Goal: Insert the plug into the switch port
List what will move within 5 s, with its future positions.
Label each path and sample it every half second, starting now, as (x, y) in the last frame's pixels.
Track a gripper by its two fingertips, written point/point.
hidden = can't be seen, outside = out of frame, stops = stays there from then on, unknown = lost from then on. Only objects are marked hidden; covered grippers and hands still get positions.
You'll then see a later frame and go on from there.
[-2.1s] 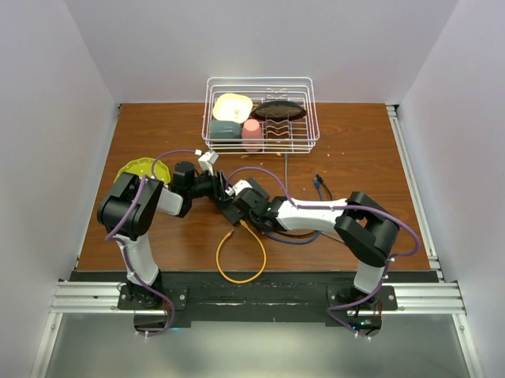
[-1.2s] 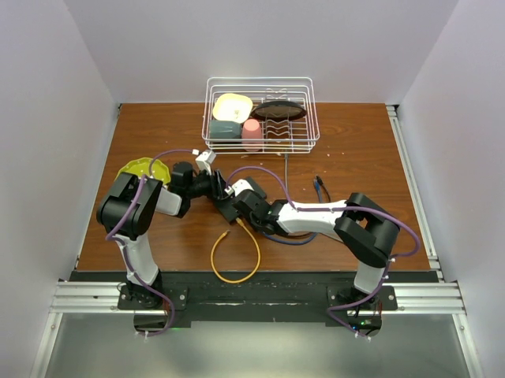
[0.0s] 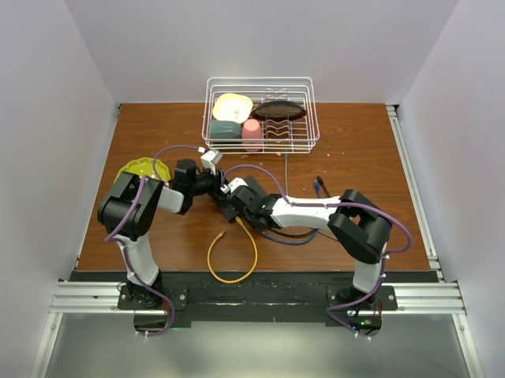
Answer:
robot's left gripper: (235, 189)/(240, 191) (232, 189)/(238, 193) (218, 195)/(232, 199) (196, 136)/(218, 142) (190, 172)/(211, 167) (183, 159)/(205, 153) (185, 161)/(207, 156) (184, 161)/(207, 157) (181, 159)/(204, 156) (181, 157)/(205, 155) (188, 156)/(210, 156)
robot's right gripper: (257, 215)/(257, 215) (256, 215)/(257, 215) (245, 207)/(254, 200) (231, 185)/(257, 171) (232, 160)/(261, 152) (259, 156)/(286, 154) (277, 165)/(299, 164) (282, 171)/(293, 171) (286, 172)/(286, 172) (286, 176)/(286, 176) (264, 182)/(264, 182)

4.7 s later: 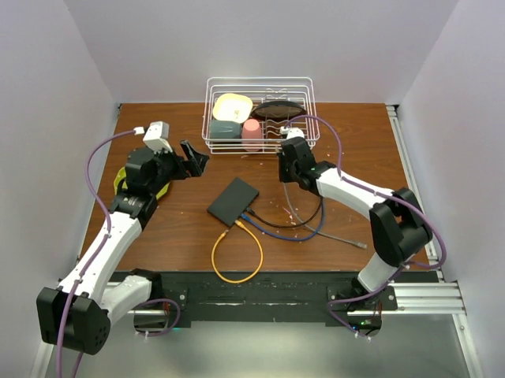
gray ethernet cable: (311, 216) (290, 210) (283, 208) stops
robot's left gripper: (183, 158)/(207, 156) (193, 156)/(214, 158) (209, 156)/(224, 161) (224, 165)/(232, 171) (235, 171)/(236, 171) (235, 170)/(236, 170) (235, 170)/(235, 170) (235, 169)/(235, 169) (233, 169)/(234, 169) (215, 155)/(229, 164) (222, 160)/(232, 173)
robot's right gripper: (281, 173)/(281, 173) (252, 187)/(252, 187) (251, 194)/(251, 194) (250, 195)/(250, 195) (250, 196)/(250, 196) (238, 187)/(255, 174) (233, 189)/(246, 180) (238, 178)/(246, 173) (238, 177)/(238, 177) (240, 176)/(241, 175) (241, 184)/(241, 183)

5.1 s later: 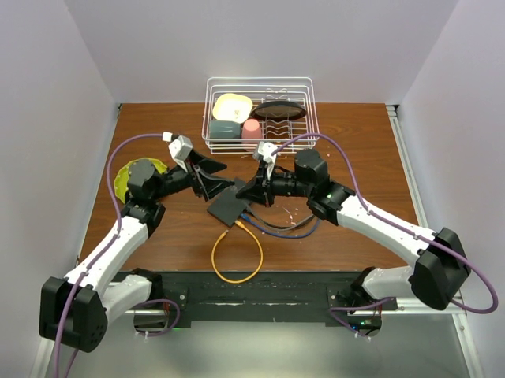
gray ethernet cable: (281, 212) (280, 213) (280, 212) (280, 210) (281, 202) (277, 197) (276, 197) (276, 199) (276, 201) (276, 202) (281, 206)
robot's left gripper: (226, 166)/(234, 180) (230, 174)/(232, 186) (236, 185)/(236, 189) (240, 184)/(240, 185) (236, 166)/(236, 166) (225, 153)/(225, 153) (223, 152)/(223, 152) (225, 153)/(225, 153) (225, 152)/(226, 152) (218, 153)/(232, 154) (192, 150)/(214, 149)
robot's right gripper: (237, 194)/(237, 194) (235, 199)/(235, 199) (234, 196)/(234, 196) (235, 196)/(236, 191) (239, 186)/(253, 162) (228, 179)/(249, 159) (225, 178)/(243, 163) (225, 172)/(238, 162) (228, 168)/(229, 167) (231, 166)/(231, 166) (243, 172)/(243, 172)

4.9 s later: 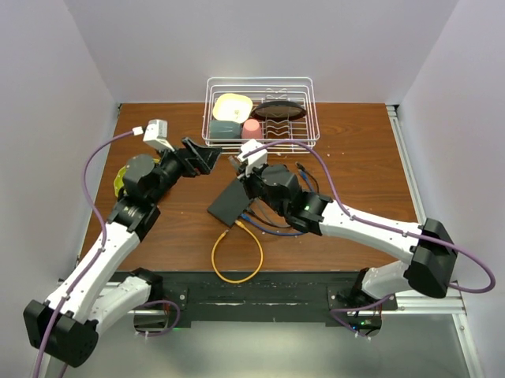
gray ethernet cable: (279, 205) (288, 208) (297, 213) (312, 227) (313, 233) (315, 237) (314, 236) stops
robot's left gripper: (199, 149)/(220, 148) (192, 156)/(215, 153) (206, 168)/(229, 167) (219, 187)/(239, 186) (228, 186)/(246, 186) (234, 187)/(250, 188) stops
robot's right gripper: (239, 172)/(239, 171) (252, 179)/(252, 179) (269, 183)/(269, 183) (271, 207)/(271, 207) (273, 217)/(273, 217) (276, 221)/(276, 221) (273, 216)/(273, 216) (272, 215)/(272, 215) (268, 215)/(268, 215) (267, 216)/(267, 216) (264, 217)/(265, 217)

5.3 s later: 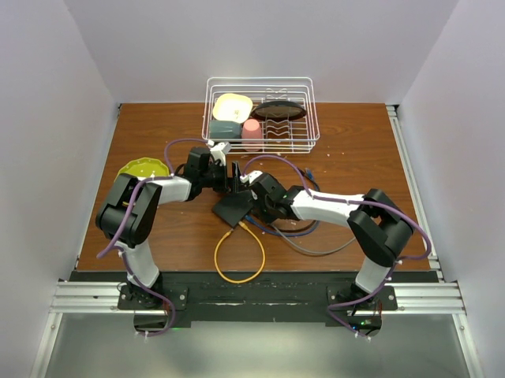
yellow ethernet cable: (240, 254) (237, 254) (230, 254) (230, 254) (230, 254) (231, 254) (233, 254) (230, 254) stops

